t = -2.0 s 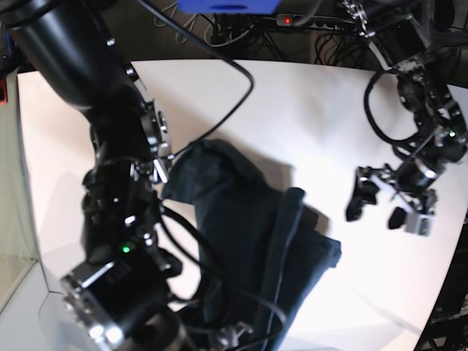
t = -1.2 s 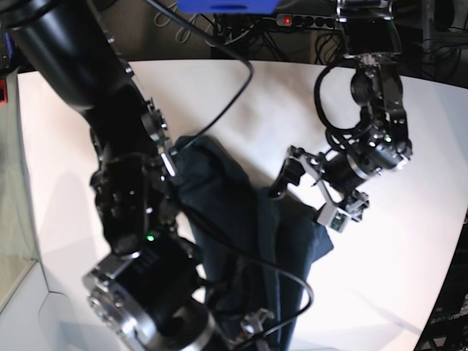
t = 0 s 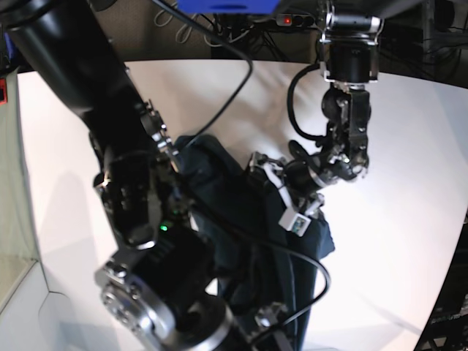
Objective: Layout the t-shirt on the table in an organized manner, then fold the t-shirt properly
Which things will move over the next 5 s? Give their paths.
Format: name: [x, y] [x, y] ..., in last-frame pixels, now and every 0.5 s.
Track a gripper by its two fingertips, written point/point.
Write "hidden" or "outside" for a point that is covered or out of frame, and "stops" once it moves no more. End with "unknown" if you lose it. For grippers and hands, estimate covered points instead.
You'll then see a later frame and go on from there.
dark blue t-shirt: [254, 252] [254, 252] [246, 253] [229, 252] [250, 243] [260, 282] [216, 319] [189, 325] [218, 279] [241, 249] [255, 226]
robot's left gripper: [269, 212]/[235, 193] [262, 210]/[238, 196] [271, 204]/[270, 204] [305, 209]/[304, 208] [351, 233]/[350, 232] outside outside outside [336, 248]/[335, 247] [387, 213]/[386, 212] [416, 222]/[415, 221]
robot's right gripper: outside outside outside outside outside outside outside outside [140, 252]/[137, 255] [182, 166]/[180, 168] [253, 118]/[252, 121]

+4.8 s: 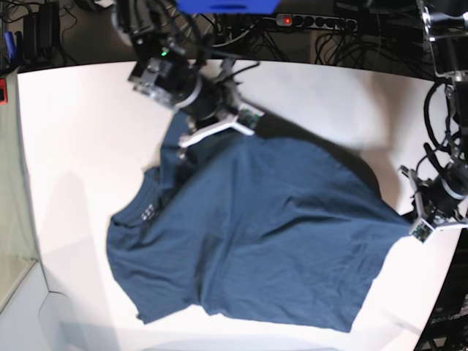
dark blue t-shirt: [252, 228] [260, 224] [254, 256] [248, 289] [240, 305] [217, 292] [215, 274] [218, 274] [214, 249] stops
robot's left gripper: [416, 224]/[415, 223] [441, 247]/[439, 246] [449, 328]/[447, 328] outside outside outside outside outside [323, 337]/[306, 333] [366, 244]/[351, 247] [334, 207]/[317, 203]
robot's right gripper: [245, 122]/[244, 125] [217, 148]/[215, 151] [108, 294]/[105, 296] outside outside outside outside outside outside [97, 286]/[65, 304] [123, 213]/[89, 231]

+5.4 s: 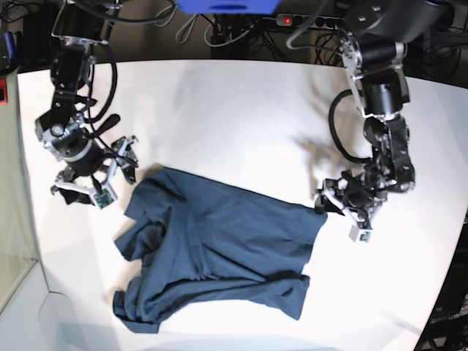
dark blue t-shirt: [215, 247] [215, 247] [226, 242] [256, 235] [257, 235] [255, 239] [258, 236] [268, 222] [270, 218] stops
robot's left gripper: [333, 214]/[315, 212] [319, 229]/[304, 229] [358, 205]/[358, 205] [400, 205]/[399, 205] [400, 200]/[399, 200] [420, 215]/[419, 215] [424, 224]/[424, 224] [419, 193]/[419, 193] [420, 186]/[419, 186] stops
robot's right gripper: [130, 185]/[98, 203] [131, 180]/[99, 198] [132, 214]/[101, 229] [163, 211]/[134, 224] [167, 212]/[141, 222] [121, 233]/[120, 234] [128, 188]/[127, 189] [156, 199]/[153, 202] [131, 197]/[108, 216] [147, 183]/[126, 200] [144, 184]/[142, 185]

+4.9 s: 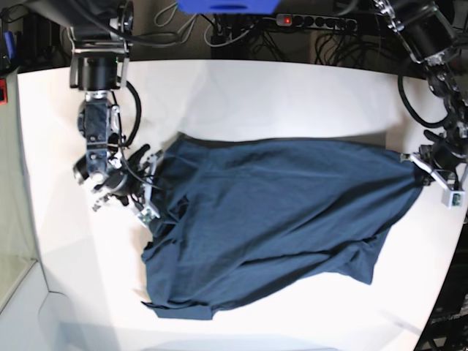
dark blue t-shirt: [270, 216] [265, 217] [245, 200] [248, 192] [251, 184] [254, 175] [253, 175] [253, 177] [253, 177] [250, 175] [237, 176]
robot's left gripper: [419, 184]/[418, 184] [418, 197]/[417, 197] [415, 184]/[414, 184] [410, 151]/[409, 150] [411, 123]/[398, 121] [409, 124]/[395, 122] [399, 127]/[391, 127] [395, 136]/[395, 136] stops
robot's right gripper: [146, 189]/[145, 190] [105, 181]/[104, 182] [76, 115]/[75, 116] [103, 76]/[102, 77] [104, 56]/[84, 75] [130, 136]/[106, 155] [172, 148]/[148, 167] [180, 153]/[159, 171] [162, 158]/[139, 173] [101, 183]/[99, 184] [81, 170]/[74, 173]

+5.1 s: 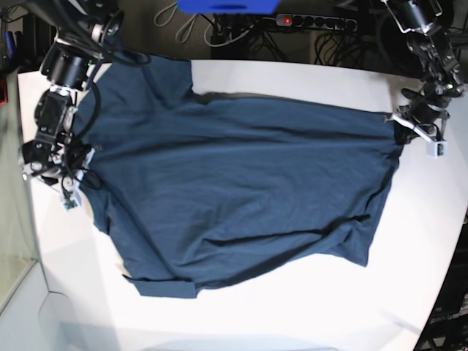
dark blue t-shirt: [234, 176] [235, 158] [235, 158] [236, 158] [237, 159] [238, 159] [238, 159] [239, 162] [242, 167] stops
robot's left gripper: [395, 136]/[395, 136] [420, 129]/[417, 128] [435, 149]/[413, 149] [407, 203]/[376, 204] [406, 215]/[375, 219] [391, 208]/[365, 211] [380, 208]/[373, 209] [378, 222]/[377, 222] [379, 280]/[379, 280] [399, 292]/[383, 303] [371, 223]/[354, 233]
robot's right gripper: [82, 167]/[68, 172] [75, 176]/[53, 183] [142, 166]/[120, 178] [194, 136]/[175, 152] [212, 128]/[193, 144] [212, 128]/[194, 144] [212, 127]/[194, 143] [211, 128]/[193, 144] [211, 127]/[192, 143] [206, 127]/[188, 143] [181, 146]/[162, 164]

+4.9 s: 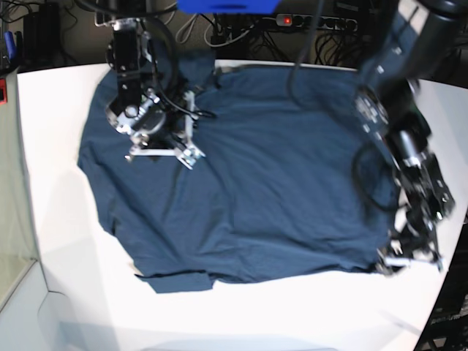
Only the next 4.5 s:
dark blue t-shirt: [244, 170] [238, 167] [250, 164] [262, 161] [276, 158] [312, 152] [312, 152] [311, 152] [309, 152] [307, 152]
robot's left gripper: [395, 255]/[379, 267] [377, 197]/[360, 206] [420, 187]/[404, 196] [364, 203]/[347, 212] [372, 182]/[355, 189] [396, 191]/[379, 198] [394, 192]/[376, 199] [394, 190]/[376, 196] stops
robot's right gripper: [184, 129]/[165, 147] [181, 158]/[161, 176] [178, 166]/[158, 184] [169, 173]/[150, 191] [146, 166]/[127, 179] [199, 109]/[182, 129] [199, 218]/[182, 239] [241, 225]/[226, 244] [238, 232]/[223, 250] [223, 230]/[207, 246]

